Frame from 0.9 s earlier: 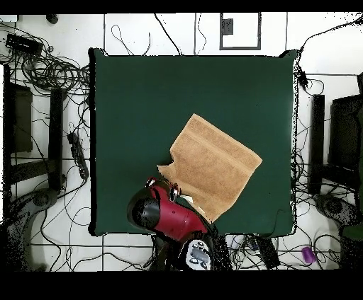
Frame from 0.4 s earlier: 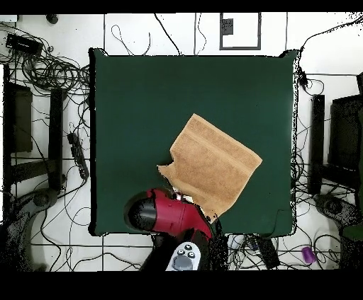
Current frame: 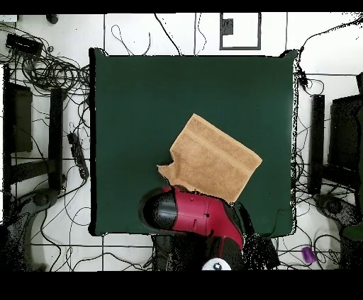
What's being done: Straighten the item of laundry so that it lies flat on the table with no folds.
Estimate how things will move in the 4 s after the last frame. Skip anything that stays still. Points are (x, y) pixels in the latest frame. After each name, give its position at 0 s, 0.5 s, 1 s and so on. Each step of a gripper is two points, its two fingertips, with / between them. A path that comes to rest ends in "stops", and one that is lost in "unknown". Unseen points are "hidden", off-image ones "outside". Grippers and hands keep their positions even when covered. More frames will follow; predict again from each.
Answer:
gripper: (187, 194)/(199, 196) (214, 176)/(227, 178) (211, 159)/(224, 158) (186, 142)/(198, 139) (175, 134)/(186, 130) (174, 124)/(185, 120) (180, 113)/(190, 107) (192, 113)/(200, 106) (202, 114)/(210, 108)

